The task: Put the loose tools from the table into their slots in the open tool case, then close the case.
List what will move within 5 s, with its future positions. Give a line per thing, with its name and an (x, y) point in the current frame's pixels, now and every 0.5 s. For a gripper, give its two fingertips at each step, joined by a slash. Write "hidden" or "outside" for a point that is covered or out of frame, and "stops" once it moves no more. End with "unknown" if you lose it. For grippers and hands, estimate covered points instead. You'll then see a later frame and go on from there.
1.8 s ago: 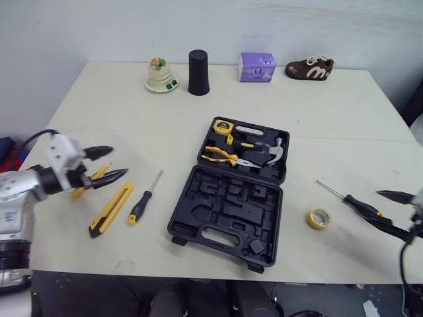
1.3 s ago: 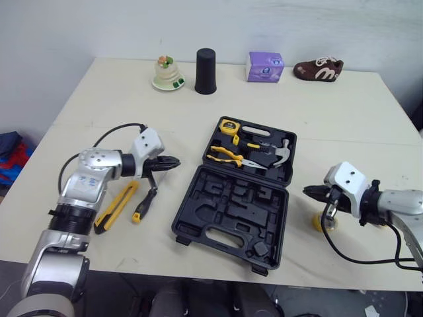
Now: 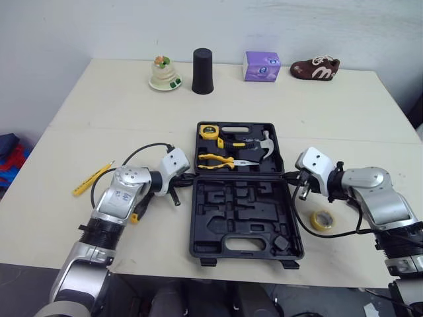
black and yellow flathead screwdriver: (146, 199) (147, 199) (145, 201) (141, 204) (144, 202) (148, 201) (174, 169) (205, 171) (233, 190) stops
black and yellow Phillips screwdriver: (358, 205) (360, 206) (356, 205) (350, 202) (355, 206) (361, 209) (365, 212) stops
yellow voltage tester pen: (92, 180) (93, 180) (91, 182) (86, 186) (91, 184) (95, 181) (99, 179) stops
yellow utility knife: (113, 209) (114, 208) (112, 210) (108, 214) (112, 212) (116, 209) (120, 208) stops
yellow tape roll: (322, 221) (324, 222) (321, 221) (316, 219) (321, 222) (325, 225) (328, 228) stops
left gripper: (196, 176)/(196, 180) (125, 158)/(142, 175) (73, 167)/(87, 181) (32, 193)/(34, 196) (86, 200)/(99, 205) (141, 207)/(164, 213) (165, 172)/(177, 184) (200, 170)/(205, 181) (232, 187)/(236, 193) (234, 187)/(237, 192) (236, 187)/(238, 191)
right gripper: (280, 174)/(280, 178) (351, 172)/(334, 195) outside outside outside (293, 164)/(287, 203) (319, 174)/(309, 211) (334, 182)/(320, 217) (339, 186)/(324, 221) (337, 183)/(321, 218) (335, 181)/(318, 214)

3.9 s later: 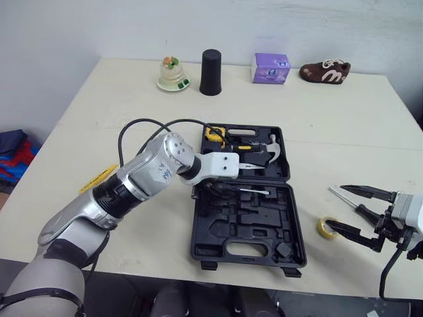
left gripper: (232, 187)/(235, 193) (234, 187)/(237, 192) (236, 187)/(238, 191) (238, 187)/(239, 190) (237, 192)/(238, 195) (186, 166)/(194, 185) (153, 154)/(165, 185) (155, 165)/(164, 198) (157, 176)/(164, 212) (198, 184)/(201, 225) (204, 183)/(202, 228)
right gripper: (340, 187)/(325, 221) (338, 184)/(321, 218) (335, 181)/(318, 215) (333, 178)/(315, 212) (338, 183)/(318, 215) (390, 183)/(372, 209) (421, 188)/(403, 211) (418, 198)/(398, 220) (416, 208)/(393, 230) (387, 211)/(372, 232) (373, 208)/(367, 218)

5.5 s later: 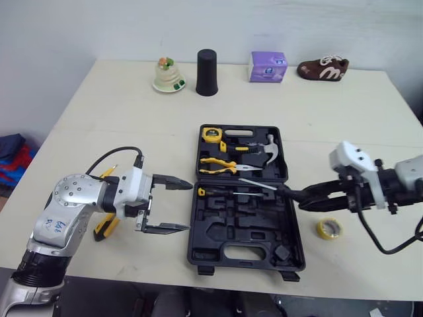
black tool case: (245, 201) (243, 198) (243, 197) (241, 197) (239, 197) (238, 199) (237, 201) (237, 201) (238, 201) (238, 203) (233, 203)
black and yellow flathead screwdriver: (227, 193) (227, 190) (226, 189) (225, 189) (223, 189) (221, 191) (220, 193) (219, 193) (221, 193) (221, 195) (215, 195)
black and yellow Phillips screwdriver: (291, 193) (261, 199) (253, 200) (252, 200) (251, 201) (250, 203) (249, 205) (249, 205) (250, 205) (251, 207) (245, 205)
yellow voltage tester pen: (96, 182) (96, 180) (95, 180) (93, 180) (91, 182) (90, 184) (89, 186) (89, 186) (90, 184) (86, 188) (77, 193)
yellow utility knife: (116, 213) (116, 211) (116, 211) (114, 211) (112, 212) (110, 214) (109, 216) (108, 217) (110, 215) (108, 219) (101, 223)
yellow tape roll: (329, 229) (328, 225) (327, 224) (325, 223) (323, 223) (321, 225) (319, 227) (319, 227) (320, 227) (323, 228) (315, 224)
left gripper: (194, 186)/(190, 228) (189, 183)/(191, 223) (188, 184)/(191, 223) (187, 184)/(190, 223) (184, 187)/(187, 225) (182, 188)/(184, 225) (180, 188)/(182, 225) (182, 190)/(185, 226) (182, 190)/(184, 227) (70, 172)/(94, 193) (0, 201)/(2, 218)
right gripper: (297, 193)/(298, 206) (262, 197)/(262, 204) (252, 195)/(252, 205) (248, 184)/(250, 199) (245, 193)/(245, 197) (244, 193)/(244, 200) (242, 193)/(243, 204) (241, 202)/(241, 207) (243, 205)/(243, 210) (387, 177)/(361, 203) outside

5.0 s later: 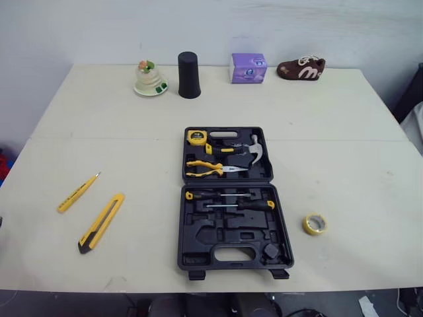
black and yellow flathead screwdriver: (215, 195) (211, 195) (215, 194) (220, 193) stops
black and yellow Phillips screwdriver: (245, 205) (241, 205) (245, 204) (249, 205) stops
yellow voltage tester pen: (77, 193) (75, 195) (81, 190) (107, 181) (172, 187) (214, 214) (216, 213) (218, 212) stops
yellow utility knife: (101, 223) (98, 224) (103, 220) (108, 216) (111, 213) hidden hidden hidden hidden hidden (116, 213)
yellow tape roll: (315, 224) (311, 223) (315, 224) (320, 226) stops
left gripper: (0, 201)/(2, 218) (34, 187)/(61, 199) (63, 188)/(79, 197) (104, 180)/(111, 188) (166, 183)/(170, 194) (205, 211)/(207, 219) (211, 209)/(214, 220) (219, 205)/(221, 216) (225, 199)/(226, 205) (225, 205)/(225, 210) (224, 210)/(223, 214)
right gripper: outside (404, 173)/(373, 197) (339, 177)/(319, 211) (304, 185)/(291, 225) (312, 197)/(302, 236) (318, 204)/(307, 244) (317, 204)/(304, 244) (316, 205)/(302, 243) (314, 204)/(300, 242) (320, 203)/(306, 240) (325, 202)/(311, 239)

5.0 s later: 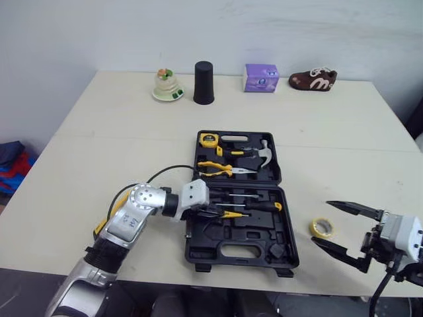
yellow utility knife: (116, 213) (111, 220) (108, 223) (104, 224) (115, 219) (151, 210) (183, 206) (205, 218) (227, 230) (239, 238) (241, 240)
left gripper: (224, 211)/(223, 215) (117, 176)/(125, 194) (31, 201)/(41, 207) (55, 198)/(85, 212) (96, 217)/(122, 230) (140, 206)/(154, 221) (177, 201)/(182, 218) (197, 214)/(202, 229) (216, 227)/(222, 239) (234, 229)/(239, 243) (253, 228)/(253, 234)
right gripper: (326, 202)/(311, 238) (422, 205)/(393, 234) outside (394, 182)/(365, 213) (314, 177)/(301, 218) (313, 185)/(301, 226) (314, 194)/(304, 235) (325, 205)/(313, 247) (336, 216)/(322, 260) (343, 222)/(329, 265) (347, 222)/(331, 263)

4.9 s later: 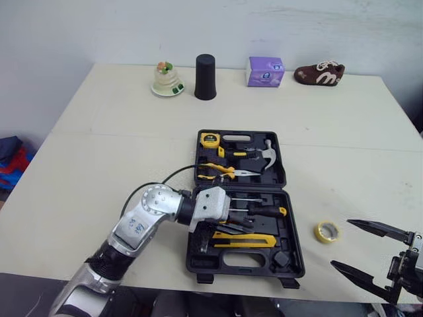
yellow tape roll: (327, 232) (329, 233) (328, 232) (327, 234) (325, 233) (324, 232) (326, 234) (327, 234) (322, 230) (291, 249) (285, 256)
left gripper: (254, 225)/(254, 231) (251, 236)/(249, 241) (250, 215)/(248, 234) (97, 174)/(120, 193) (142, 173)/(156, 199) (187, 174)/(194, 210) (227, 190)/(227, 235) (233, 199)/(230, 245) (232, 202)/(229, 251) (231, 207)/(226, 258) (228, 207)/(224, 257)
right gripper: (346, 221)/(330, 262) (348, 225)/(331, 266) (374, 221)/(350, 252) outside outside (362, 213)/(350, 248) (331, 230)/(331, 267) (327, 233)/(326, 259) (323, 234)/(322, 243) (294, 252)/(293, 262) (288, 257)/(292, 277)

